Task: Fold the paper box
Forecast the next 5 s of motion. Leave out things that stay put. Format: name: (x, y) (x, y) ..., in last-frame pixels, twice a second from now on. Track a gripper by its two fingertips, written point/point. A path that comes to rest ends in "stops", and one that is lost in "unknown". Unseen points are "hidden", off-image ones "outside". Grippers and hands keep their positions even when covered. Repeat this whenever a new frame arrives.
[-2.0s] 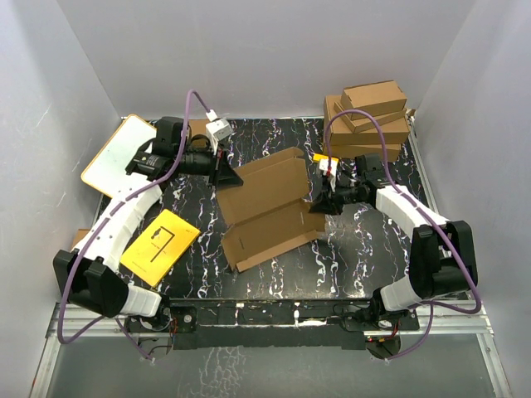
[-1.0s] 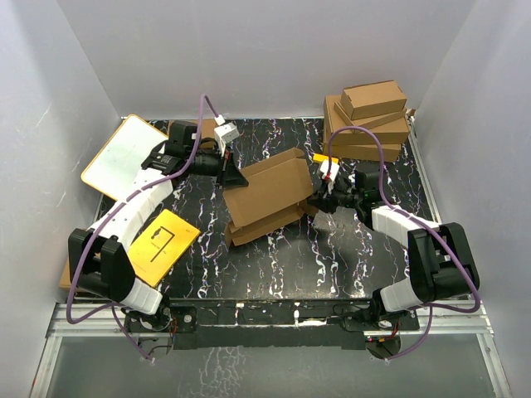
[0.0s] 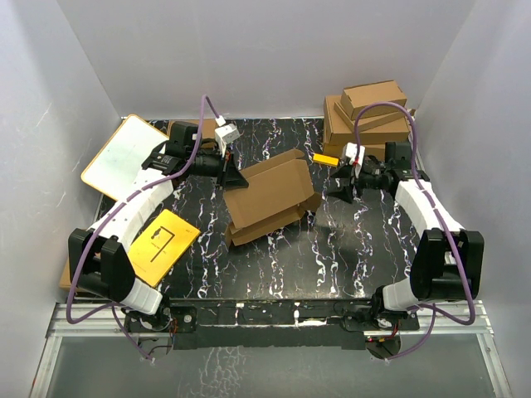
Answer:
brown cardboard box: (269, 197) (269, 197) (269, 197) (269, 197) (268, 197) (268, 197) (267, 197) (268, 196) (268, 196) (268, 203) (268, 212)
robot's right gripper: (325, 192)/(329, 176) (313, 192)/(315, 187) (312, 209)/(312, 197) (308, 212)/(308, 200) (304, 212)/(305, 201) (302, 209)/(303, 201) (299, 208)/(301, 198) (299, 203)/(300, 198) (300, 200)/(301, 196) (303, 194)/(304, 191) (303, 193)/(304, 191)

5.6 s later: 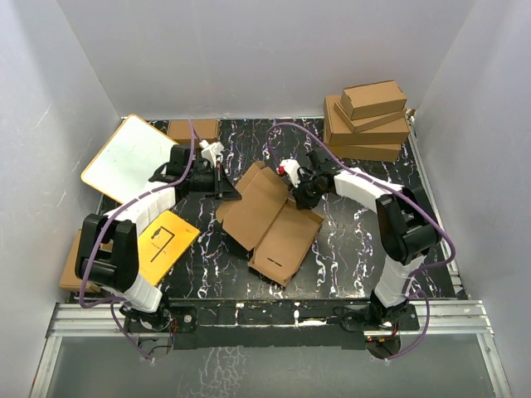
robot's right gripper: (298, 207)/(299, 206) (297, 211)/(299, 208) (301, 214)/(303, 210) (301, 213)/(304, 208) (305, 211)/(309, 204) (306, 211)/(307, 209) (301, 211)/(305, 204) (298, 207)/(300, 203) (299, 208)/(300, 206) (295, 211)/(303, 198) (307, 208)/(312, 196)

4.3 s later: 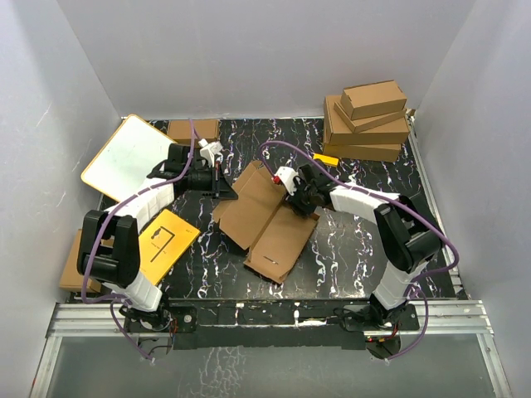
robot's left gripper: (237, 196)/(238, 196) (236, 191)/(236, 191) (235, 176)/(242, 177) (205, 170)/(225, 171) (219, 225)/(225, 222) (232, 239)/(238, 237) (235, 243)/(243, 241) (239, 241)/(245, 240) (243, 238)/(248, 237) (244, 233)/(250, 233) (239, 230)/(246, 229)
robot's right gripper: (296, 212)/(302, 203) (304, 203)/(310, 191) (308, 210)/(312, 198) (310, 215)/(312, 201) (311, 214)/(314, 201) (315, 206)/(320, 198) (321, 206)/(322, 204) (317, 214)/(318, 213) (312, 224)/(313, 222) (312, 231)/(312, 228) (315, 227)/(315, 223)

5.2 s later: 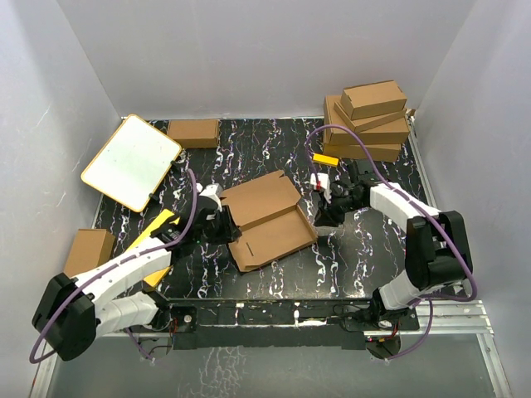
robot's left gripper: (233, 233)/(241, 232) (224, 248)/(235, 246) (229, 249)/(241, 246) (232, 249)/(240, 246) (228, 252)/(238, 249) (233, 251)/(241, 248) (235, 247)/(238, 246) (234, 240)/(236, 240) (231, 236)/(232, 236) stops
robot's right gripper: (314, 224)/(315, 219) (305, 216)/(308, 210) (304, 216)/(307, 211) (304, 219)/(307, 216) (304, 221)/(307, 218) (304, 220)/(307, 218) (304, 221)/(307, 219) (303, 223)/(305, 221) (313, 219)/(314, 214) (316, 230)/(317, 223) (312, 235)/(312, 228)

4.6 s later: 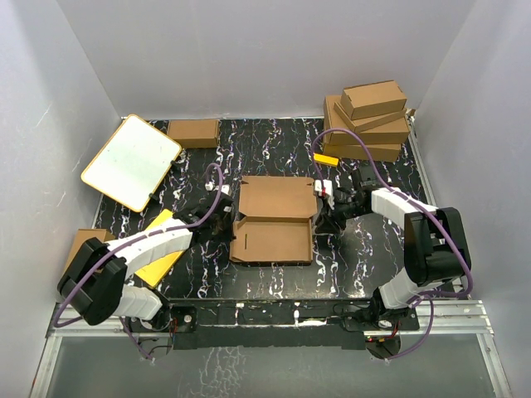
robot's left gripper: (232, 236)/(233, 236) (233, 235)/(234, 235) (228, 232)/(234, 231) (234, 256)/(238, 254) (240, 260)/(246, 257) (241, 258)/(246, 257) (247, 257)/(250, 256) (244, 251)/(251, 251) (236, 237)/(244, 237) (230, 215)/(237, 215) (241, 223)/(243, 223)
robot's right gripper: (314, 231)/(315, 225) (313, 235)/(313, 228) (313, 235)/(313, 228) (313, 236)/(313, 229) (313, 237)/(313, 230) (312, 238)/(311, 231) stops

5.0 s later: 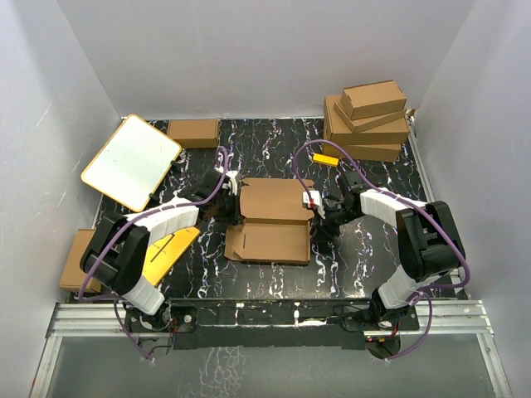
robot's left gripper: (242, 223)/(244, 223) (243, 224)/(246, 224) (222, 225)/(233, 225) (220, 244)/(230, 242) (229, 242)/(231, 241) (232, 240)/(233, 240) (234, 236)/(235, 236) (240, 234)/(242, 234) (245, 232)/(248, 232) (243, 233)/(251, 233) (242, 233)/(244, 233)

